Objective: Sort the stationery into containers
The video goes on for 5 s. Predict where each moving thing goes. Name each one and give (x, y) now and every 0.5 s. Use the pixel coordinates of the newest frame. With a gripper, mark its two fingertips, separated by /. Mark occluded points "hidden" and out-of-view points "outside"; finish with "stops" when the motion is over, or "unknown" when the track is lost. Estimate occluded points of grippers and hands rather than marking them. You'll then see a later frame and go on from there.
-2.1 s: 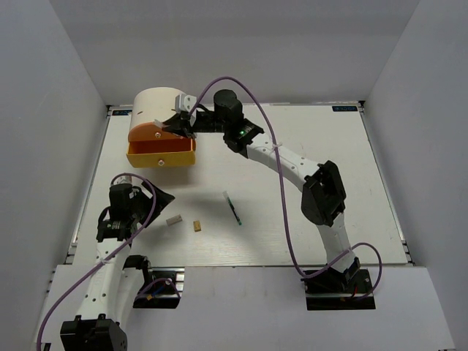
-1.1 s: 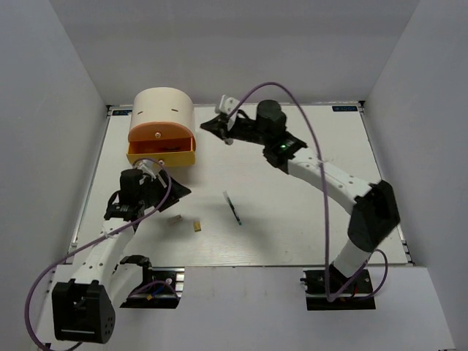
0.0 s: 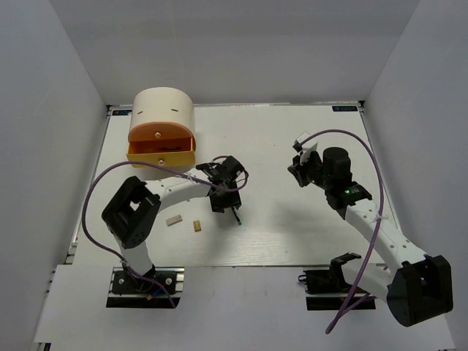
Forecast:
green pen with clear cap: (233, 208) (233, 208) (233, 208) (233, 188) (227, 166) hidden hidden hidden hidden hidden (171, 150)
robot's left gripper: (224, 211)/(237, 208) (229, 206)/(241, 204) (229, 208)/(237, 206) (232, 208)/(233, 208) (225, 158)/(226, 157) (181, 135)/(182, 134) (166, 133)/(166, 132) (162, 134)/(162, 133) (161, 140)/(164, 132) (168, 135)/(171, 131) (168, 191)/(180, 182)
robot's right gripper: (289, 167)/(289, 167) (292, 169)/(292, 169) (294, 172)/(295, 172) (295, 173)/(295, 173) (295, 173)/(295, 173) (294, 173)/(294, 173) (295, 174)/(295, 174) (296, 175)/(296, 175) (295, 175)/(296, 174) (294, 176)/(295, 175) (288, 169)/(289, 169)

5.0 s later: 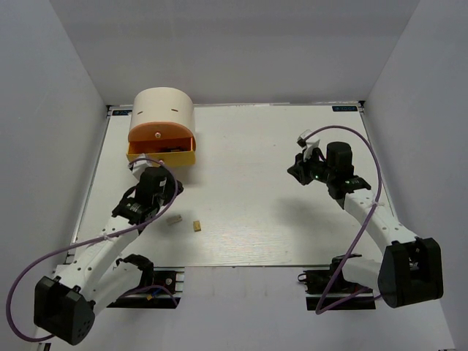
robot's left gripper: (168, 191)/(180, 182) (164, 174)/(173, 166) (165, 169)/(172, 161) (165, 162)/(171, 154) (166, 157)/(171, 149) (166, 159)/(171, 150) (163, 172)/(166, 164) (165, 166)/(167, 157) (166, 164)/(167, 157) (166, 162)/(167, 158) (166, 171)/(167, 167)

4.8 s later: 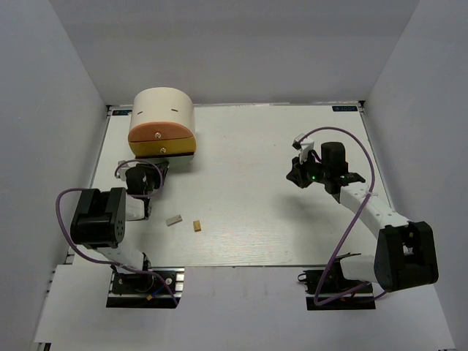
robot's left gripper: (166, 167)/(167, 163) (166, 178)/(167, 169) (167, 180)/(170, 166) (165, 202)/(174, 189) (150, 214)/(161, 197) (146, 221)/(157, 203) (148, 223)/(159, 205) (158, 227)/(168, 210) (160, 229)/(169, 211) stops
robot's right gripper: (287, 176)/(288, 175) (285, 177)/(287, 175) (270, 192)/(274, 178) (235, 211)/(232, 195) (212, 226)/(207, 209) (196, 232)/(192, 217) (202, 228)/(200, 221) (196, 177)/(196, 168) (188, 159)/(188, 151) (185, 157)/(185, 148) (185, 159)/(185, 145)

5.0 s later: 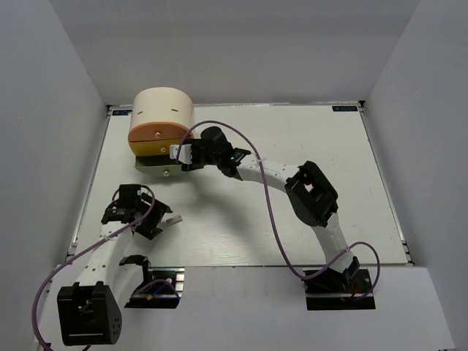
white eraser: (174, 220) (174, 220) (174, 220) (175, 222) (173, 210) (168, 178) (168, 161) (170, 162) hidden hidden hidden
robot's left gripper: (161, 229)/(171, 212) (161, 229)/(171, 212) (165, 233)/(172, 214) (171, 230)/(174, 216) (173, 219)/(175, 214) (166, 176)/(167, 171) (167, 159)/(167, 154) (168, 163)/(168, 154) (168, 158)/(168, 158) (176, 187)/(178, 183) (169, 178)/(173, 172)
robot's right gripper: (185, 159)/(185, 145) (193, 162)/(193, 157) (210, 166)/(211, 157) (230, 171)/(232, 163) (238, 171)/(241, 162) (245, 173)/(248, 165) (249, 173)/(252, 165) (250, 173)/(253, 165) (250, 174)/(252, 165) (253, 169)/(253, 169) (261, 163)/(262, 161)

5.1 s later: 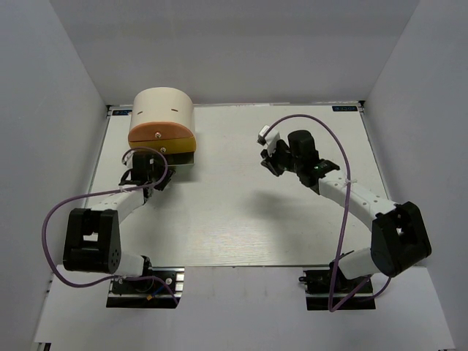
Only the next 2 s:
robot's left gripper: (169, 178)/(173, 171) (169, 171)/(173, 163) (170, 168)/(173, 160) (170, 168)/(174, 159) (172, 192)/(184, 179)
robot's right gripper: (262, 163)/(263, 160) (264, 162)/(266, 159) (264, 161)/(266, 159) (265, 163)/(266, 161) (264, 170)/(275, 159)

